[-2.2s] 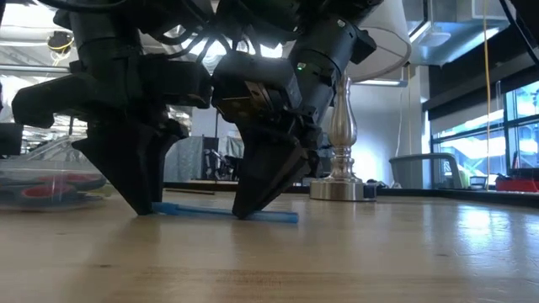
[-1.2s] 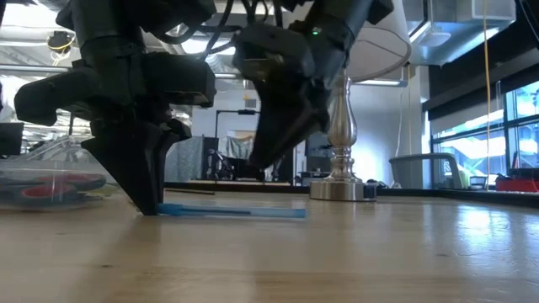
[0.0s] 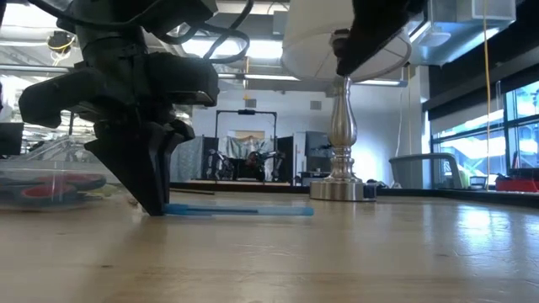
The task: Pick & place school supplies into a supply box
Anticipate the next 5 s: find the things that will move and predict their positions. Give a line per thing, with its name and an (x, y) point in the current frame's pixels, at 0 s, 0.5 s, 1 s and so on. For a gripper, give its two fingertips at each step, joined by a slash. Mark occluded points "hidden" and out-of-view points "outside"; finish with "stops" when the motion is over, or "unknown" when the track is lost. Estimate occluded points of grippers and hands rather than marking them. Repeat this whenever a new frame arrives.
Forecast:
blue pen: (236, 210) (237, 210) (232, 206) (185, 160) (120, 106) (95, 133) (70, 160) (52, 184) (55, 193) stops
robot's left gripper: (164, 218)/(161, 219) (161, 218)/(159, 219) (159, 218)/(157, 218) (155, 153)/(153, 153) (35, 87)/(33, 85) outside outside outside outside (6, 116)/outside (12, 113)/(2, 105)
robot's right gripper: (342, 76)/(343, 78) (357, 5)/(355, 14) outside outside outside outside outside outside outside outside outside

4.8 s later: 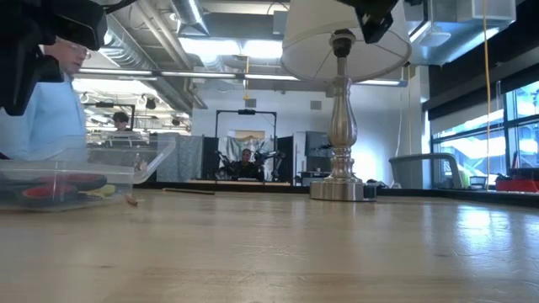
blue pen: (55, 193) (55, 193) (55, 193) (55, 193) (55, 193) (55, 193) (55, 193) (55, 193) (55, 193) (45, 195) (36, 197)
clear plastic supply box: (76, 173) (76, 173) (76, 173) (76, 173) (76, 173) (76, 173) (76, 173) (76, 173) (76, 173) (67, 173) (59, 173)
robot's left gripper: (11, 113)/(2, 105) (13, 113)/(2, 105) (18, 114)/(7, 106) (3, 112)/outside outside outside (7, 111)/outside (66, 98)/(54, 89) (52, 112)/(46, 108) (2, 161)/(2, 161) outside
robot's right gripper: outside outside (277, 27)/(281, 50) (155, 92)/(176, 106) (126, 169)/(150, 176) (127, 194)/(150, 197) (127, 191)/(148, 193) (135, 185)/(156, 188) (173, 166)/(190, 167) (201, 132)/(215, 137) (211, 124)/(224, 130)

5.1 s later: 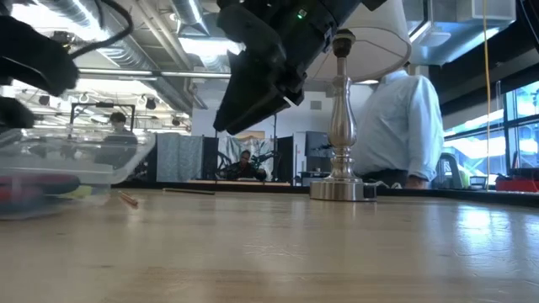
blue pen: (34, 197) (8, 196) stops
clear plastic supply box: (57, 173) (35, 168) stops
orange pencil: (128, 199) (128, 199) (128, 199) (128, 199) (128, 199) (128, 199) (128, 199) (128, 199) (128, 199) (145, 198) (163, 196)
robot's left gripper: outside outside outside (25, 14)/(20, 8) (164, 77)/(158, 58) (190, 94)/(186, 88) (154, 118)/(144, 117) (145, 162)/(132, 160) (125, 180)/(110, 178) (125, 196)/(110, 195) (126, 199)/(122, 199)
robot's right gripper: (215, 128)/(228, 133) (220, 131)/(232, 136) (222, 90)/(232, 100) (323, 41)/(320, 53) (397, 3)/(389, 24) (397, 40)/(391, 54) (378, 56)/(378, 67) (375, 65)/(377, 74) (384, 93)/(387, 101) stops

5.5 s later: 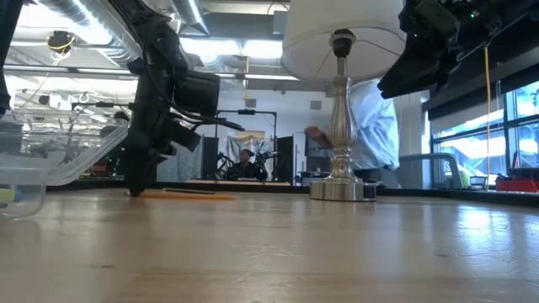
orange pencil: (180, 195) (187, 195) (189, 195) (190, 195) (193, 177) (183, 151) (128, 90) (65, 48) (24, 114) (17, 148) hidden
robot's left gripper: (138, 201)/(136, 201) (145, 201)/(141, 202) (149, 201)/(145, 202) (151, 202)/(150, 202) (157, 184)/(157, 184) (160, 156)/(159, 156) (122, 91)/(122, 90) outside outside outside outside
robot's right gripper: (377, 89)/(380, 98) (377, 89)/(380, 98) (377, 89)/(380, 98) (377, 90)/(381, 98) (379, 92)/(382, 100) (379, 92)/(382, 100) (379, 92)/(382, 100) (380, 92)/(382, 100) (359, 54)/(362, 68) (356, 42)/(358, 60) (352, 32)/(354, 50)

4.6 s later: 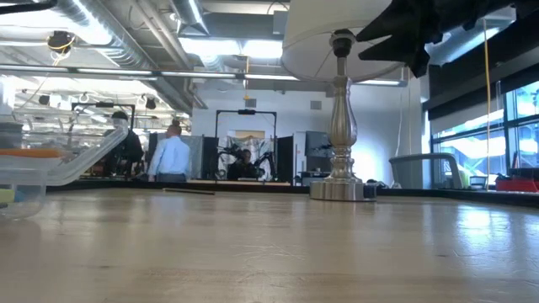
robot's left gripper: outside outside outside outside outside outside outside outside (148, 4)/outside (151, 8)/(148, 1) (157, 44)/(155, 38)
robot's right gripper: (355, 40)/(357, 58) (352, 32)/(354, 50) (350, 30)/(351, 48) (319, 20)/(322, 39) (283, 52)/(289, 66) (241, 61)/(250, 72) (202, 80)/(220, 90) (167, 112)/(195, 117) (180, 139)/(206, 146) (189, 146)/(211, 155) (182, 171)/(205, 174)

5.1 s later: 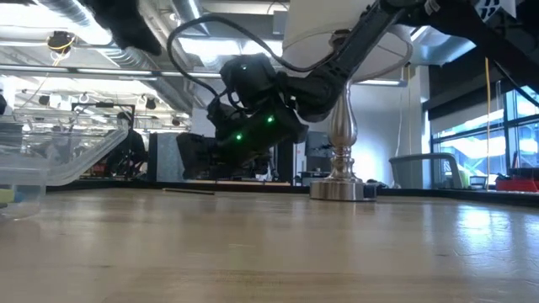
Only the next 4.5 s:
dark pencil: (189, 191) (189, 191) (189, 191) (189, 191) (189, 191) (189, 191) (189, 191) (189, 191) (189, 191) (177, 191)
robot's left gripper: (160, 53)/(159, 48) (172, 82)/(171, 80) (177, 99)/(176, 99) (188, 141)/(183, 142) (196, 175)/(191, 176) (203, 178)/(199, 180) (206, 176)/(201, 181) (215, 177)/(208, 181) (208, 194)/(201, 198) (202, 200)/(201, 200)
robot's right gripper: (180, 177)/(204, 179) (182, 174)/(207, 173) (242, 174)/(263, 173) (278, 130)/(296, 137) (278, 124)/(296, 132) (280, 125)/(298, 133) (283, 128)/(301, 135) stops

